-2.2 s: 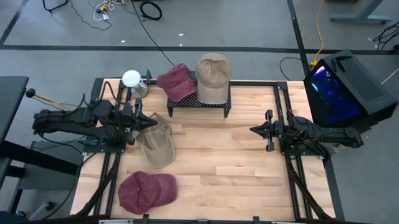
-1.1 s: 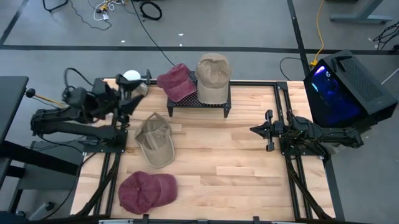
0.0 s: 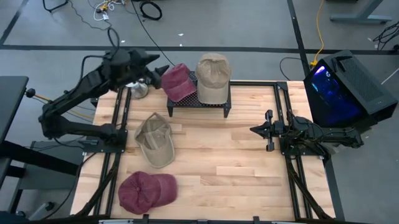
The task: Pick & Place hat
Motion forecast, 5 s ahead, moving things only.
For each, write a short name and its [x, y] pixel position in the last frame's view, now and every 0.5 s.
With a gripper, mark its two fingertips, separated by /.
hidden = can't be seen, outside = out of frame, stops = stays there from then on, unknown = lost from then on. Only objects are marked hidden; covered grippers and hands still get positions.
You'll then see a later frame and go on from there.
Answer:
maroon baseball cap: [177, 83] [177, 83] [177, 83] [177, 83] [177, 83] [177, 83] [177, 83] [176, 82] [175, 78] [174, 70] [175, 75]
robot's left gripper: [160, 56]/[169, 65] [162, 54]/[171, 63] [161, 56]/[169, 64] [164, 60]/[172, 67] [168, 63]/[175, 70] [171, 70]/[177, 77] [173, 72]/[176, 76] [173, 73]/[174, 74] [173, 73]/[173, 73] [174, 63]/[174, 63] [175, 67]/[175, 67]

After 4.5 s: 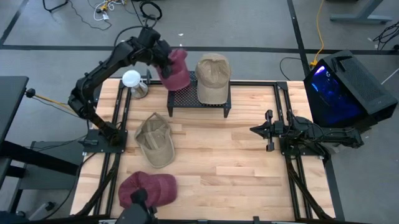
maroon baseball cap: [174, 70] [175, 75] [176, 80] [178, 83] stops
robot's left gripper: [174, 63]/[174, 63] [175, 67]/[175, 67] [176, 70]/[176, 70] [180, 77]/[180, 77] [183, 78]/[183, 78] [187, 78]/[187, 79] [186, 77]/[186, 79] [183, 71]/[185, 79] [172, 69]/[174, 78] [167, 91]/[168, 100] [167, 106]/[167, 115]

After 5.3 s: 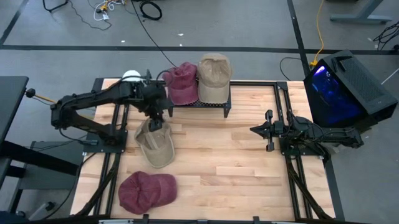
robot's left gripper: [164, 114]/[165, 123] [160, 128]/[163, 135] [163, 130]/[167, 135] [162, 135]/[169, 138] [164, 143]/[172, 144] [171, 142]/[179, 142] [170, 142]/[178, 142] [168, 145]/[176, 146] [169, 147]/[174, 147] [170, 150]/[172, 150] [169, 154]/[170, 154]

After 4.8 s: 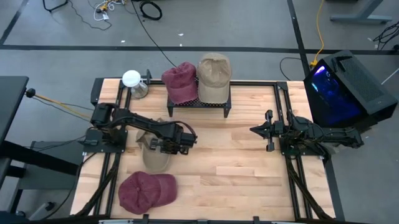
tan baseball cap: [155, 144] [161, 142] [180, 135] [193, 135] [199, 136] [202, 138] [222, 112] [223, 84] [222, 68] [225, 69] [223, 66]
robot's left gripper: [169, 154]/[171, 154] [172, 151]/[173, 151] [188, 141]/[189, 141] [196, 144]/[196, 144] [190, 153]/[190, 154] [192, 151]/[193, 152] [211, 127]/[211, 128] [212, 92]/[212, 93] [211, 76]/[211, 77] [215, 78]/[215, 78] [213, 68]/[213, 68]

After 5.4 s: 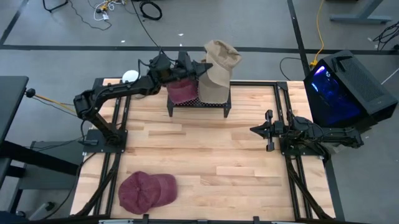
tan baseball cap: [222, 63] [220, 63] [218, 63] [218, 66] [218, 69] [216, 69] [215, 69] [216, 68] [218, 66] [219, 67] [220, 68]
robot's left gripper: [212, 65]/[212, 65] [211, 63]/[211, 62] [210, 63]/[210, 63] [211, 65]/[211, 64] [210, 72]/[211, 70] [209, 74]/[211, 69] [208, 78]/[211, 75] [211, 76]/[212, 75] [212, 72]/[213, 72] [213, 71]/[213, 71] [216, 73]/[216, 72]

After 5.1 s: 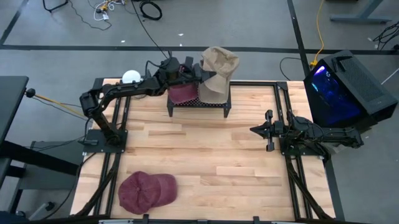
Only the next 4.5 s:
tan baseball cap: [220, 68] [220, 68] [219, 70] [218, 71] [218, 72] [216, 71] [214, 72] [211, 75] stops
robot's left gripper: [216, 73]/[216, 73] [216, 73]/[216, 73] [214, 77]/[216, 76] [213, 78]/[216, 76] [212, 73]/[215, 72] [202, 68]/[207, 70] [195, 63]/[200, 67] [190, 63]/[196, 68] [203, 56]/[208, 64] [210, 71]/[214, 79]

